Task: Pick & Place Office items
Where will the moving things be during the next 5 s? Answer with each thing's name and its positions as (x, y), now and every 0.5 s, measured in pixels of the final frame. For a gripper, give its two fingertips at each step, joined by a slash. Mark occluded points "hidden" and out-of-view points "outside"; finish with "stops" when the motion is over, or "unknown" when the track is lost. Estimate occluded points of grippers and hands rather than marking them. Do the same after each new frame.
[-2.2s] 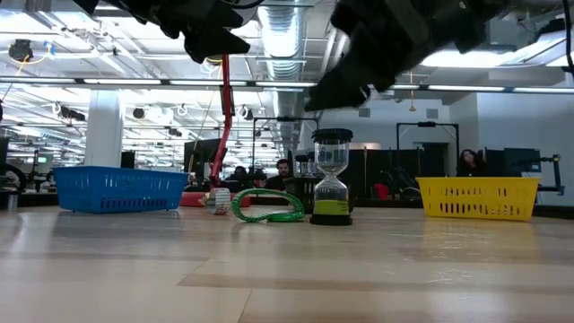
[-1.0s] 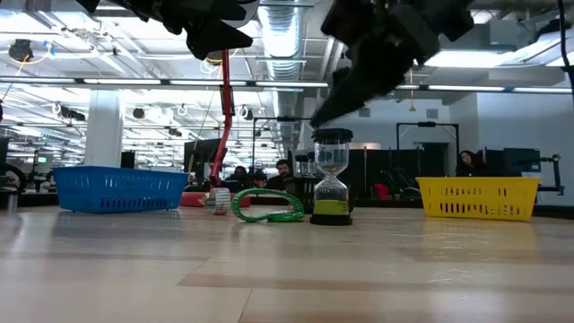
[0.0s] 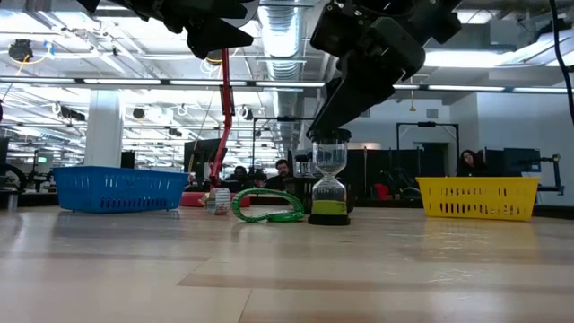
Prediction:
hourglass with yellow sand: (329, 177) (331, 177) (332, 178) (331, 175) (330, 172) (361, 176) (424, 206) (422, 206) stops
robot's left gripper: (253, 41)/(246, 15) (253, 39)/(247, 13) (254, 38)/(247, 12) (254, 38)/(247, 11) (254, 38)/(248, 11) (254, 38)/(248, 11) (254, 37)/(248, 11) (254, 37)/(248, 11) (255, 36)/(249, 8) (263, 17)/outside (264, 23)/outside
robot's right gripper: (317, 129)/(308, 137) (320, 154)/(311, 158) (323, 157)/(312, 160) (317, 157)/(309, 160) (308, 132)/(302, 137) (316, 141)/(309, 145) (328, 142)/(319, 148) (388, 148)/(397, 158) (383, 147)/(406, 160) (381, 150)/(409, 162) (380, 199)/(411, 203)

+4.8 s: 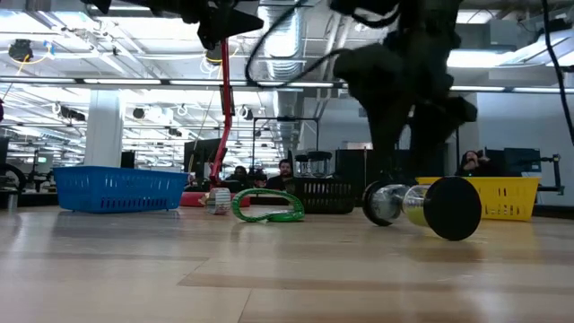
hourglass with yellow sand: (416, 206) (422, 205) (419, 205) (417, 205) (415, 205) (404, 196) (392, 150) (381, 146) (369, 143) (358, 139) (355, 125)
robot's right gripper: (379, 166)/(409, 175) (376, 225)/(407, 226) (375, 225)/(401, 226) (365, 223)/(392, 226) (363, 223)/(384, 225) (358, 214)/(376, 216) (347, 169)/(363, 175) (359, 157)/(372, 161) (353, 161)/(366, 163) (332, 134)/(344, 134) (327, 125)/(337, 120)

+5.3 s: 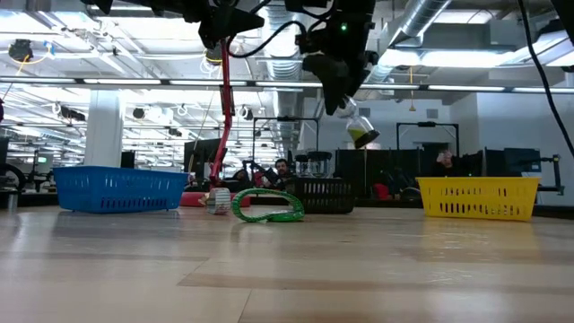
hourglass with yellow sand: (353, 117) (353, 108) (334, 113) (326, 122) (330, 127) (329, 139) (325, 153) (325, 170) (336, 178) (342, 178) (342, 178)
robot's left gripper: (265, 21)/outside (220, 14)/outside (165, 1)/outside (167, 2)/outside stops
robot's right gripper: (331, 115)/(341, 110) (332, 103)/(342, 99) (313, 103)/(327, 102) (304, 107)/(322, 106) (313, 120)/(332, 116) (323, 130)/(343, 126) (318, 146)/(338, 142) (307, 152)/(327, 149) (310, 163)/(334, 160) (305, 155)/(328, 150) (343, 123)/(357, 116)

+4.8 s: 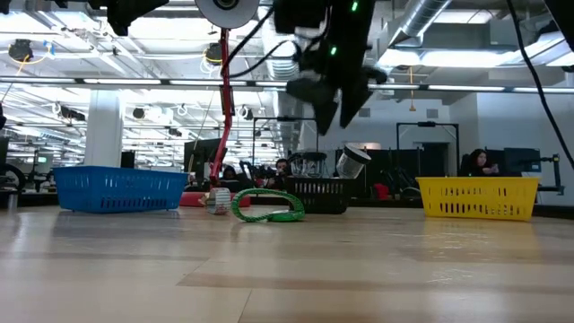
robot's left gripper: (170, 1)/outside (173, 4)/outside (182, 12)/outside (186, 10)/outside (188, 8)/outside (188, 8)/outside (188, 8)/outside (188, 8)/outside (188, 8)/outside (196, 16)/outside (196, 14)/outside
robot's right gripper: (321, 134)/(340, 128) (388, 137)/(390, 135) (399, 100)/(400, 100) (384, 177)/(384, 177) (353, 165)/(353, 165) (349, 157)/(349, 157) (346, 134)/(346, 134) (323, 131)/(323, 131) (306, 123)/(306, 123) (300, 153)/(300, 153) (305, 156)/(305, 156)

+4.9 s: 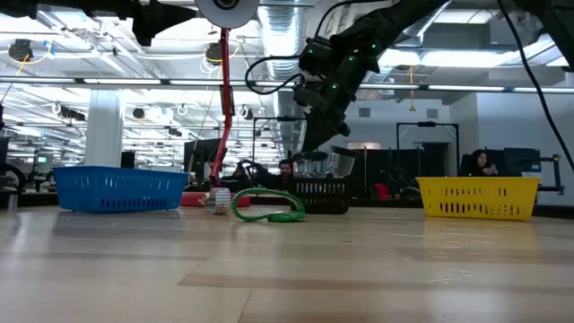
green coiled cable: (268, 205) (268, 205) (268, 205) (268, 205) (268, 205) (268, 205) (268, 205) (268, 205) (287, 206) (350, 184) (434, 147)
robot's left gripper: (196, 14)/outside (196, 14)/outside (196, 14)/outside (196, 14)/outside (198, 16)/outside (208, 18)/outside (212, 18)/outside stops
robot's right gripper: (304, 156)/(304, 156) (310, 155)/(310, 155) (312, 136)/(312, 136) (345, 93)/(345, 93) (395, 95)/(395, 95) (327, 136)/(324, 140) (263, 154)/(257, 157) (262, 202)/(261, 198) (287, 208)/(286, 207) (379, 192)/(376, 191) (437, 114)/(435, 112)

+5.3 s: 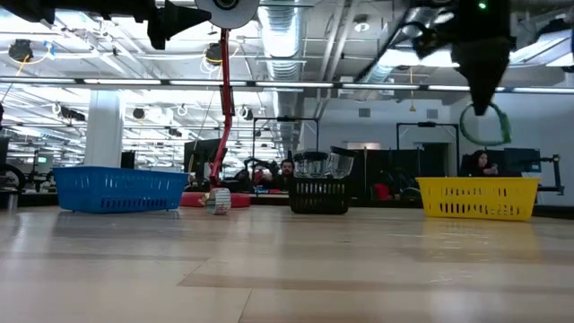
green coiled cable: (485, 125) (488, 162) (490, 196) stops
white bundled cable: (216, 201) (216, 201) (216, 201) (216, 201) (216, 201) (216, 201) (216, 201) (216, 201) (215, 201) (214, 201) (255, 123)
robot's left gripper: (212, 15)/outside (212, 14)/outside (212, 13)/outside (212, 13)/outside (212, 13)/outside (226, 41)/(227, 17) (249, 105)/(253, 94) (229, 164)/(219, 169) (236, 187)/(212, 199) (228, 206)/(211, 214) (249, 135)/(243, 140)
robot's right gripper: (479, 113)/(479, 111) (489, 152)/(491, 148) (496, 172)/(497, 164) (470, 141)/(470, 139) (439, 111)/(438, 113) (449, 103)/(443, 108) (411, 88)/(406, 94) (412, 113)/(406, 116) (405, 124)/(399, 126) (399, 131)/(393, 132) (356, 121)/(353, 122)

